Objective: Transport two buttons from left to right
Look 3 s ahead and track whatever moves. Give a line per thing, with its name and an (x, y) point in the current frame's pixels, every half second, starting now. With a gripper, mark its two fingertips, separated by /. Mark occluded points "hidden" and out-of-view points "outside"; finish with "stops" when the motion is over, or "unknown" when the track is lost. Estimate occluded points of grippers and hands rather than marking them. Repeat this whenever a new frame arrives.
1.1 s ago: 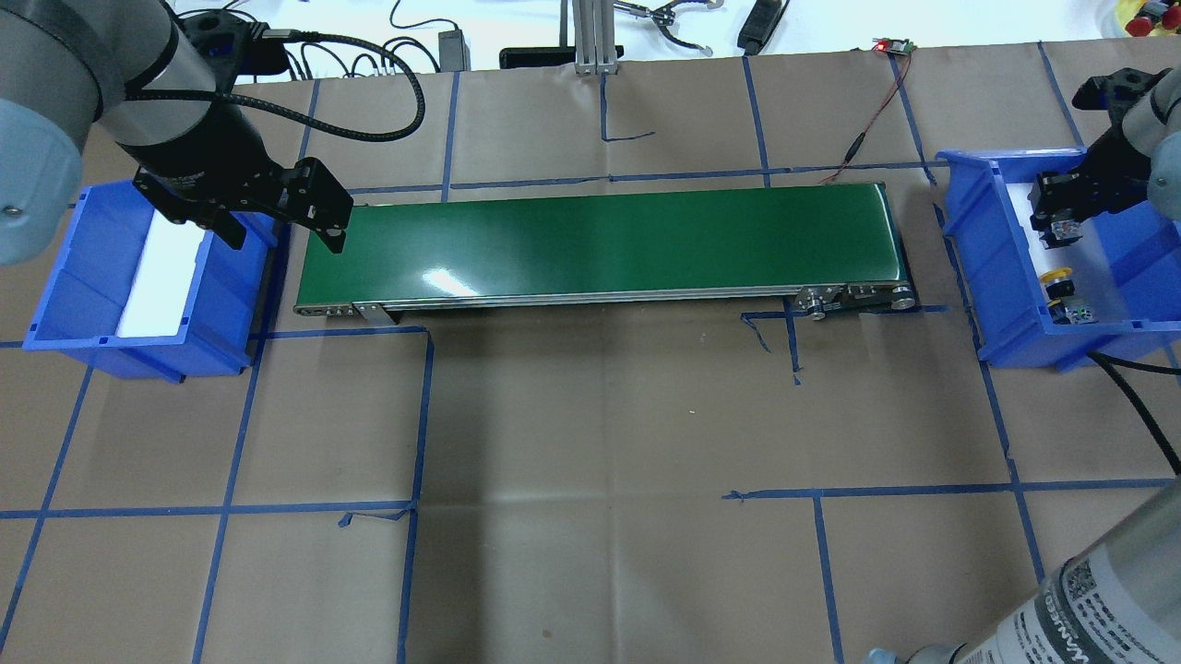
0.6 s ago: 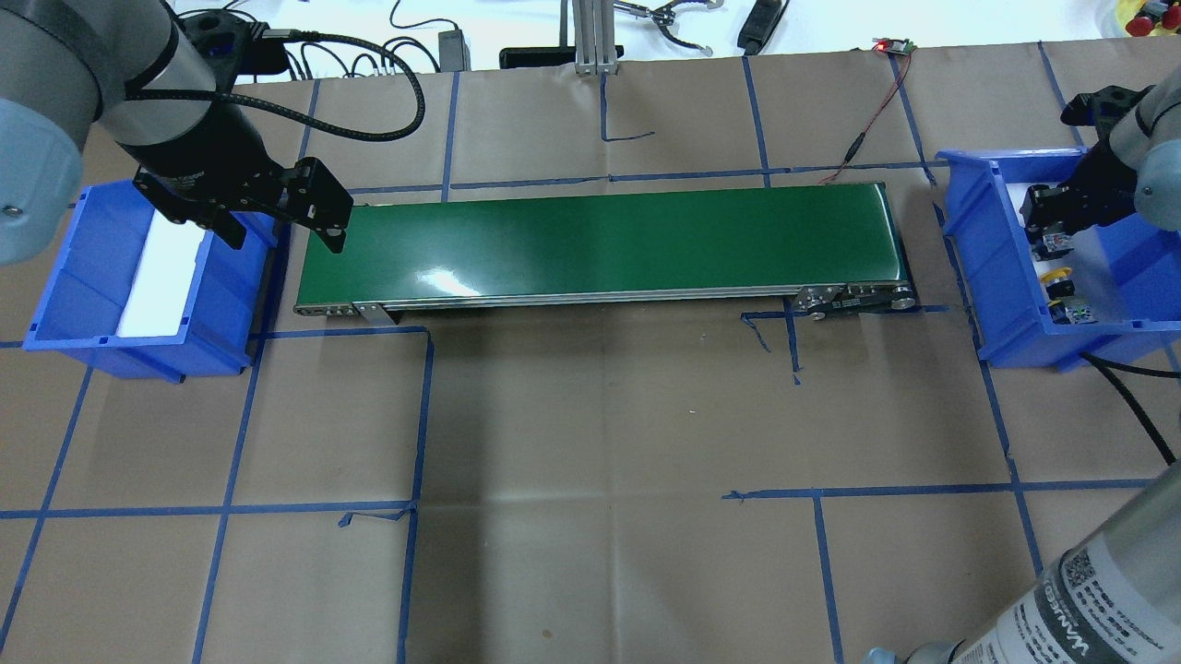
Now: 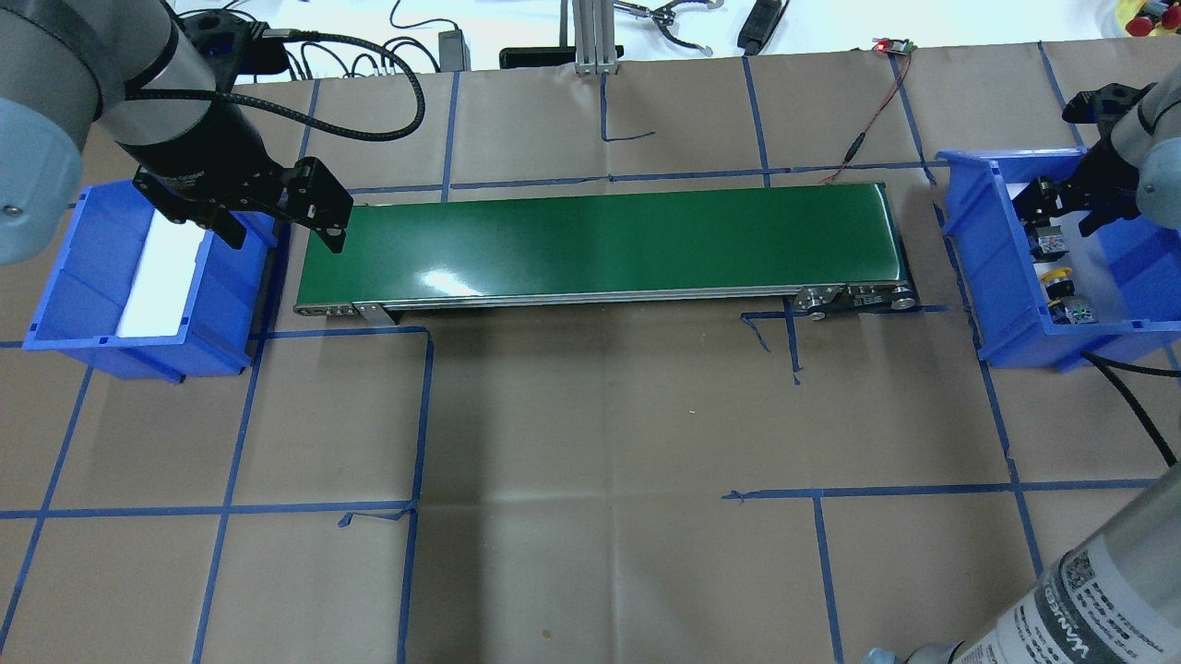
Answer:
robot's right gripper: (1023, 222)/(1090, 222) (1056, 189)/(1133, 189) (1017, 166)/(1106, 171) (858, 165)/(954, 173) (760, 191)/(857, 199) (753, 196)/(850, 203) (754, 199)/(850, 206)

